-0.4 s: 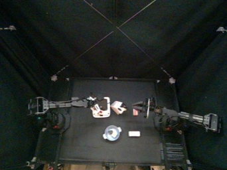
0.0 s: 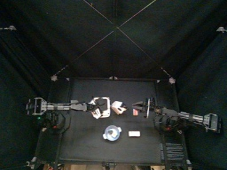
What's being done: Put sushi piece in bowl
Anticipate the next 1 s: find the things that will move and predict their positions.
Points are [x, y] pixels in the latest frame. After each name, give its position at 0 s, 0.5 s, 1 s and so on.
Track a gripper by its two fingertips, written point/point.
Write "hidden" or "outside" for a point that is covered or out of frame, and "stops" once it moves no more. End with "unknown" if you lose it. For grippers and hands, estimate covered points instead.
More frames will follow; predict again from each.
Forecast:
robot's left gripper: [103, 113]/[105, 118] [107, 128]/[108, 133] [109, 130]/[109, 136]

